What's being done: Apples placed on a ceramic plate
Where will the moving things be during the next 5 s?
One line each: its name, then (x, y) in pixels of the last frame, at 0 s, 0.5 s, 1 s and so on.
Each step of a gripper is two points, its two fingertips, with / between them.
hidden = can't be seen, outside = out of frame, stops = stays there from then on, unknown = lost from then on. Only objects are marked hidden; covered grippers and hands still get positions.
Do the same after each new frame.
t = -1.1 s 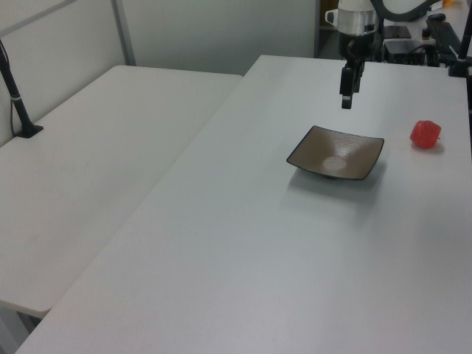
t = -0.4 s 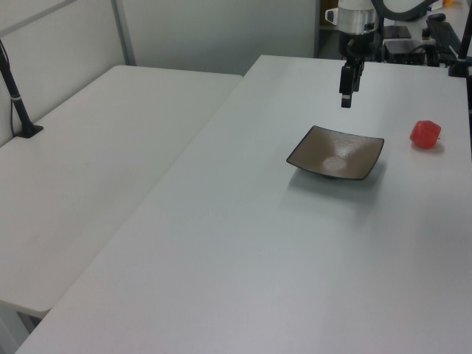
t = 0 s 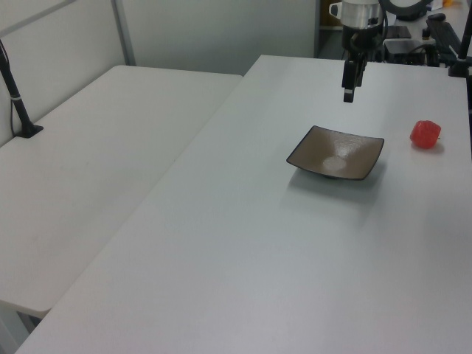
red apple: (426, 134) (426, 134) (426, 134) (426, 134) (426, 134) (425, 134) (423, 134) (415, 121) (386, 104) (365, 127) (319, 151)
gripper: (357, 87)/(349, 102) (392, 85)/(385, 99) (427, 84)/(426, 100) (430, 101)/(430, 117) (431, 112)/(431, 128) (429, 124)/(430, 139) (430, 129)/(430, 141) (425, 117)/(424, 129) (391, 95)/(386, 104) (373, 115)/(367, 125) (372, 115)/(365, 128)

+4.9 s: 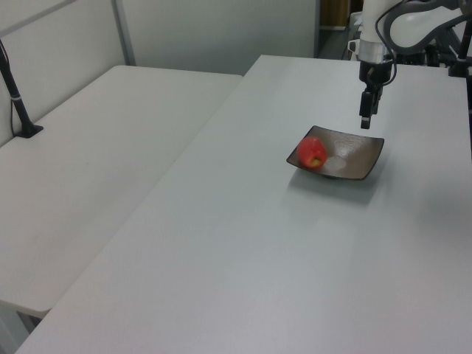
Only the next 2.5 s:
red apple: (312, 152) (357, 144) (323, 153) (332, 154) (342, 152) (333, 154)
gripper: (372, 115)/(365, 128) (372, 114)/(365, 127) (358, 86)/(349, 99) (352, 108)/(345, 124) (345, 118)/(338, 133) (346, 113)/(338, 128)

